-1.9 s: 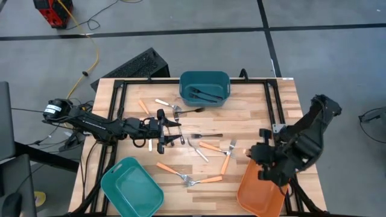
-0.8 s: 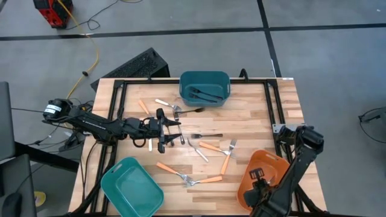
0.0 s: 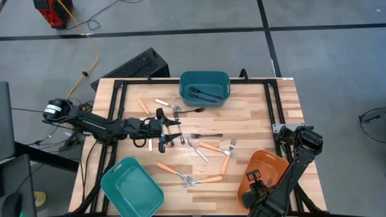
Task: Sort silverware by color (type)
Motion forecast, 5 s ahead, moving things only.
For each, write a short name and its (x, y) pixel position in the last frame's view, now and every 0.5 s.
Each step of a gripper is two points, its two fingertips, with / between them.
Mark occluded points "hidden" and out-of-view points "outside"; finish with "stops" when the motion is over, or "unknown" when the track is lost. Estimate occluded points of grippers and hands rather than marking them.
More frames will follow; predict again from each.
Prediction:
robot's left gripper: (181, 124)/(182, 134) (181, 124)/(182, 133) (181, 124)/(182, 133) (181, 124)/(182, 134) (183, 126)/(184, 136) (172, 109)/(175, 116) (169, 104)/(172, 111) (170, 104)/(171, 112) (171, 102)/(172, 109) (176, 119)/(176, 127) (166, 127)/(167, 135)
robot's right gripper: (256, 189)/(255, 186) (259, 188)/(258, 185) (258, 190)/(256, 187) (259, 189)/(257, 181) (259, 179)/(259, 170) (246, 158)/(248, 150) (242, 152)/(244, 144) stops

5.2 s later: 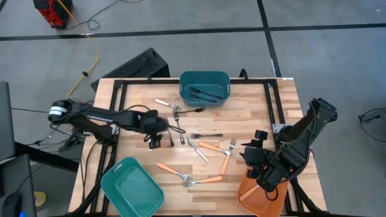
white-handled fork: (150, 137) (150, 137) (150, 137) (150, 137) hidden hidden (154, 137) (158, 134) (166, 126) (173, 124) (176, 127)
robot's left gripper: (162, 127)/(162, 135) (151, 131)/(156, 137) (146, 131)/(153, 134) (147, 131)/(154, 134) (148, 134)/(155, 138) (150, 137)/(154, 140) (152, 139)/(153, 139) (155, 137)/(156, 138) (168, 127)/(168, 128) (173, 129)/(173, 131) (178, 132)/(178, 134)
robot's right gripper: (240, 152)/(242, 144) (239, 153)/(241, 145) (239, 153)/(241, 145) (239, 154)/(240, 145) (238, 154)/(240, 145) (238, 155)/(240, 146) (237, 155)/(239, 146) (237, 155)/(239, 147) (223, 149)/(225, 140) (198, 145)/(199, 135) (192, 137)/(191, 127)

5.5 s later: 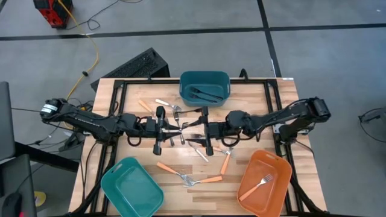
white-handled fork: (180, 131) (180, 131) (180, 131) (180, 132) (180, 134) (177, 138) (161, 155) (150, 169) (149, 172) (148, 175) (147, 178)
robot's left gripper: (182, 130)/(181, 132) (182, 130)/(182, 132) (182, 130)/(182, 132) (182, 128)/(182, 133) (176, 122)/(177, 133) (166, 111)/(169, 122) (161, 106)/(164, 116) (154, 99)/(158, 109) (151, 96)/(155, 106) stops
robot's right gripper: (185, 138)/(184, 125) (177, 137)/(177, 124) (177, 131)/(177, 129) (178, 132)/(177, 129) (178, 132)/(177, 129) (176, 140)/(176, 137) (158, 158)/(157, 155) (147, 169)/(146, 168) (141, 175)/(140, 174) (143, 178)/(141, 177) (143, 180)/(142, 178)

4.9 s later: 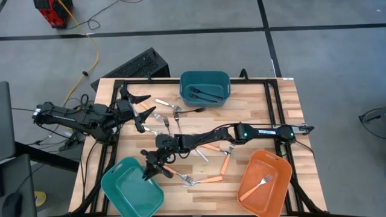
white-handled fork: (147, 178) (146, 178) (146, 179) (146, 179) (145, 178) (144, 178) (142, 178) (135, 183) stops
robot's right gripper: (144, 180)/(143, 178) (142, 179)/(141, 177) (143, 182)/(141, 180) (143, 182)/(141, 180) (142, 180)/(141, 178) (141, 178)/(140, 176) (142, 179)/(139, 175) (143, 180)/(137, 173) (148, 167)/(142, 161) (187, 134)/(184, 126) (221, 116)/(220, 108)

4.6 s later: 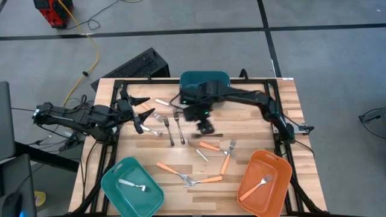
robot's left gripper: (150, 99)/(155, 108) (148, 100)/(153, 107) (151, 109)/(155, 115) (153, 117)/(156, 123) (150, 119)/(154, 126) (153, 107)/(158, 114) (150, 103)/(156, 110) (144, 103)/(152, 108) (146, 108)/(154, 111) (146, 110)/(154, 112) (149, 110)/(151, 111)
robot's right gripper: (199, 129)/(196, 121) (224, 116)/(224, 109) (221, 130)/(222, 122) (218, 131)/(218, 123) (218, 130)/(218, 123) (217, 130)/(218, 123) (217, 130)/(217, 123) (217, 130)/(217, 123) (217, 131)/(217, 124) (217, 134)/(217, 127) (216, 134)/(216, 127)

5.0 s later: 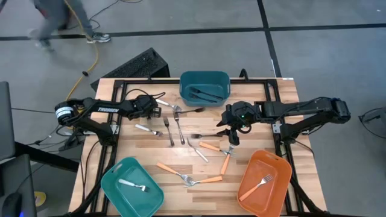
orange-handled fork: (148, 112) (148, 112) (150, 108) (163, 95) (166, 92) (176, 105) (181, 117) (184, 119) (184, 119) (184, 120) (185, 115)
robot's left gripper: (149, 110)/(151, 111) (151, 109)/(152, 110) (156, 108)/(157, 108) (164, 95)/(164, 96) (168, 93)/(168, 93) (177, 105)/(177, 106) (182, 117)/(182, 118) (186, 119)/(186, 120) (186, 119)/(186, 121) (187, 115)/(188, 123) (186, 114)/(188, 124)
robot's right gripper: (216, 134)/(216, 127) (216, 134)/(216, 127) (216, 134)/(216, 127) (211, 131)/(211, 123) (195, 122)/(194, 112) (181, 120)/(181, 106) (182, 120)/(181, 106) (182, 123)/(180, 110) (181, 119)/(181, 116) (182, 120)/(181, 117) (189, 116)/(189, 113)

